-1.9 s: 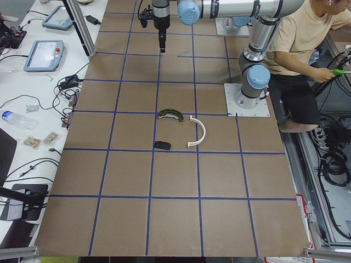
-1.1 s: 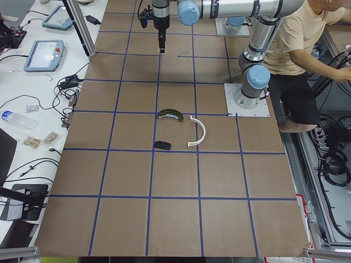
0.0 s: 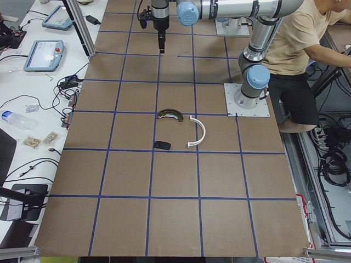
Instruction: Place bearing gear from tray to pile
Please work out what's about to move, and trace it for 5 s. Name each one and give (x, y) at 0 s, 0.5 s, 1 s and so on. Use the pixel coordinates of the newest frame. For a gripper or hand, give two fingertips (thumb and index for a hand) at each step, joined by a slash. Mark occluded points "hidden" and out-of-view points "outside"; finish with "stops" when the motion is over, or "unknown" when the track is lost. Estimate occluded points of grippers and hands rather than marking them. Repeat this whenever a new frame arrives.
robot's right gripper: outside outside outside outside outside outside outside outside (151, 25)/(151, 23) (159, 47)/(159, 45) (163, 59)/(164, 56)

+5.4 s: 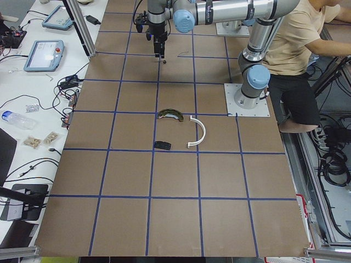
small black bearing gear: (165, 62) (165, 62) (165, 62) (165, 62) (165, 62) (165, 62) (164, 62) (162, 61) (158, 64) (151, 76) (149, 90)
hand on the left: outside outside outside outside outside outside (350, 51)/(350, 57) (350, 54)/(350, 61) (348, 57)/(347, 64) (338, 62)/(337, 69) (331, 67)/(330, 73)
robot's left gripper: (158, 58)/(158, 47) (156, 59)/(157, 48) (157, 55)/(158, 46) (159, 62)/(160, 53) (162, 65)/(163, 56) (163, 67)/(164, 58) (164, 67)/(165, 60) (164, 65)/(165, 62) (159, 63)/(159, 61) (149, 70)/(150, 67) (150, 93)/(151, 90)
robot's right gripper: (162, 58)/(162, 52) (152, 30)/(151, 23) (150, 2)/outside outside outside outside outside outside outside outside outside

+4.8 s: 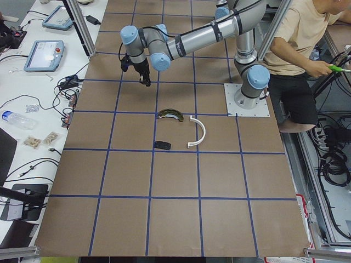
small black bearing gear: (147, 84) (154, 101) (161, 118) (165, 123) (167, 125) stops
small black bearing gear: hidden hidden (154, 39) (160, 50) (166, 61) stops
hand on the left: (332, 66)/(331, 72) (330, 68)/(329, 74) (328, 71)/(327, 77) (338, 75)/(337, 81) (350, 78)/(348, 85) (350, 78)/(349, 85) (350, 78)/(349, 85) (350, 80)/(348, 87) (350, 81)/(347, 88) (349, 78)/(347, 85) (349, 73)/(347, 80)
robot's left gripper: (149, 84)/(149, 81) (156, 108)/(156, 104) (163, 121)/(163, 118) (167, 126)/(167, 122) (169, 126)/(169, 123) (167, 129)/(168, 118) (156, 113)/(158, 100) (150, 78)/(153, 66) (156, 63)/(159, 53) (164, 65)/(166, 55) (166, 66)/(168, 57)
robot's right gripper: outside (147, 6)/(147, 4) (151, 34)/(151, 32) (163, 55)/(163, 53) (164, 58)/(164, 55) (153, 35)/(153, 27) (157, 1)/outside outside outside stops

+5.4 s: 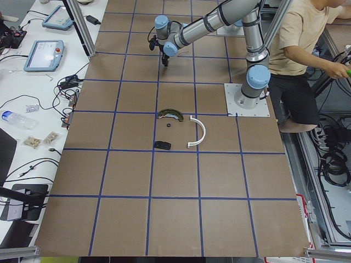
small black bearing gear: (166, 62) (163, 62) (160, 62) (156, 76) (152, 103) (154, 118) (160, 125) (165, 130) (166, 130) stops
hand on the left: (348, 70)/(348, 76) (326, 63)/(325, 70) (304, 56)/(303, 64) (292, 60)/(290, 68) (290, 75)/(287, 83) (289, 83)/(285, 91) (289, 86)/(285, 94) (290, 88)/(286, 95) (293, 73)/(297, 81) (296, 58)/(308, 67) (299, 53)/(309, 59)
hand on the right: outside outside (296, 36)/(298, 42) (294, 52)/(296, 58) (289, 83)/(292, 89) (287, 97)/(290, 103) (287, 98)/(289, 105) (286, 100)/(289, 106) (286, 95)/(288, 102) (286, 91)/(287, 98) (286, 91)/(287, 99)
robot's left gripper: (166, 67)/(168, 59) (166, 66)/(167, 61) (160, 64)/(161, 61) (147, 76)/(147, 73) (151, 108)/(151, 104) (161, 124)/(162, 120) (166, 130)/(166, 126) (169, 130)/(169, 127) stops

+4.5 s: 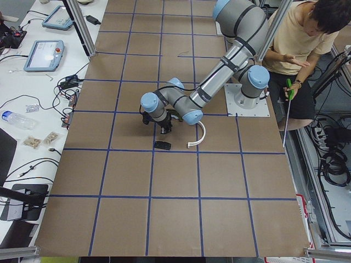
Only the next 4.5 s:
hand on the left: (296, 57)/(309, 65) (299, 52)/(309, 59) (303, 48)/(311, 54) (306, 47)/(313, 52) (304, 50)/(312, 54) (304, 49)/(313, 54) (303, 49)/(314, 54) (304, 48)/(316, 53) (307, 47)/(319, 51) (311, 45)/(322, 49)
robot's left gripper: (170, 131)/(171, 127) (170, 131)/(171, 127) (169, 132)/(171, 124) (163, 125)/(164, 114) (149, 93)/(152, 79) (149, 63)/(150, 52) (155, 47)/(157, 36) (165, 45)/(167, 33) (169, 47)/(171, 36) (170, 50)/(171, 40)

